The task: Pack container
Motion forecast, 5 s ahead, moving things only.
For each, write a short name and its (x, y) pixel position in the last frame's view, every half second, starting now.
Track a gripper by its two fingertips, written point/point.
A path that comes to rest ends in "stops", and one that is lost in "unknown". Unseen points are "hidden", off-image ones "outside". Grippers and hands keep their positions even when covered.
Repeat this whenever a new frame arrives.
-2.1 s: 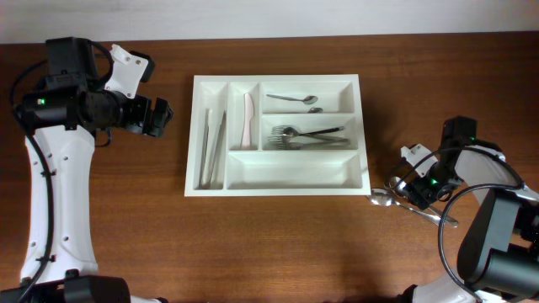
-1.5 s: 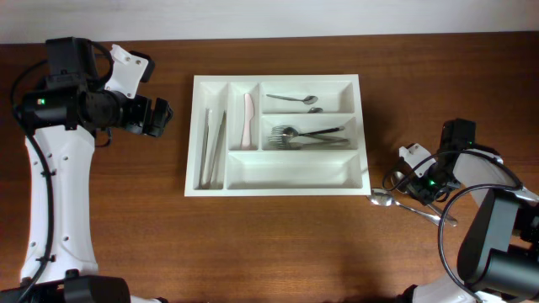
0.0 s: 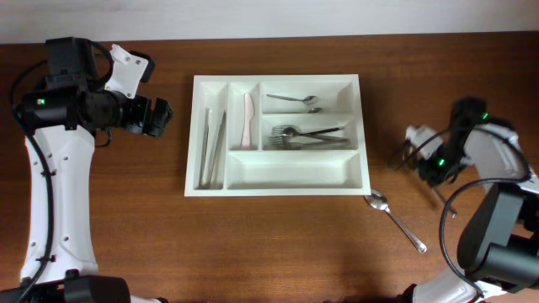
large metal spoon: (430, 183) (408, 148) (337, 149) (316, 164) (311, 174) stops
robot's right gripper: (423, 176)/(423, 176) (392, 141)/(392, 141) (322, 148)/(322, 147) (307, 163)/(307, 163) (315, 178)/(314, 154) (340, 173)/(349, 153) (363, 213)/(375, 186) (383, 235)/(403, 205) (385, 230)/(405, 203) (385, 225)/(403, 201) (382, 229)/(398, 208)

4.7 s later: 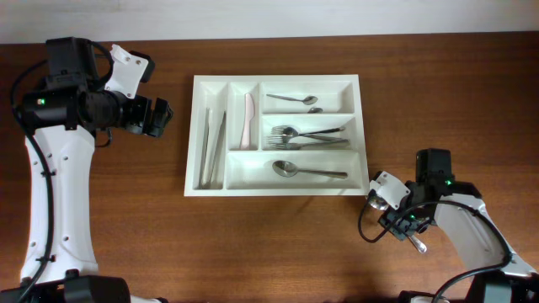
large metal spoon: (396, 221) (395, 221) (394, 220) (393, 219) hidden hidden hidden (319, 153) (305, 163) (297, 167) (295, 167)
robot's right gripper: (384, 226)/(401, 203) (380, 226)/(396, 206) (381, 215)/(387, 207) (383, 211)/(383, 211) (398, 212)/(398, 212) (421, 157)/(421, 157) (333, 147)/(333, 147) (312, 156)/(312, 156) (308, 178)/(307, 157) (313, 178)/(317, 137) (382, 124)/(423, 95)

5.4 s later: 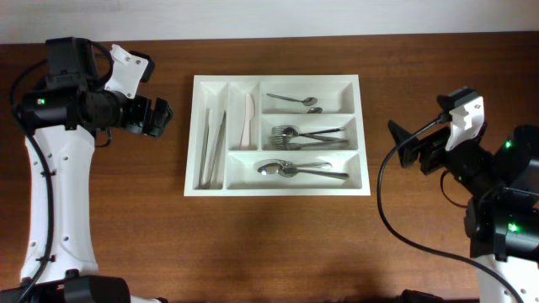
robot's left gripper: (129, 100)/(171, 113) (129, 100)/(171, 113) (129, 100)/(171, 113) (129, 100)/(171, 113) (129, 100)/(171, 113) (129, 100)/(171, 113) (129, 100)/(171, 113) (129, 100)/(171, 113) (110, 86)/(160, 104) (111, 152)/(166, 161) (127, 185)/(178, 191)
robot's right gripper: (391, 123)/(435, 101) (396, 118)/(441, 100) (405, 173)/(460, 164) (388, 190)/(438, 181) (378, 187)/(424, 177) (373, 189)/(418, 178) stops

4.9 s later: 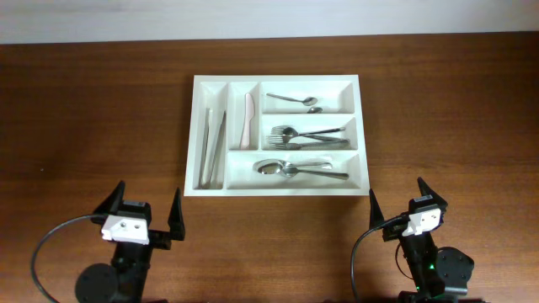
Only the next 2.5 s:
robot's left gripper: (124, 182)/(176, 188) (135, 186)/(182, 191) (140, 189)/(186, 194) stops

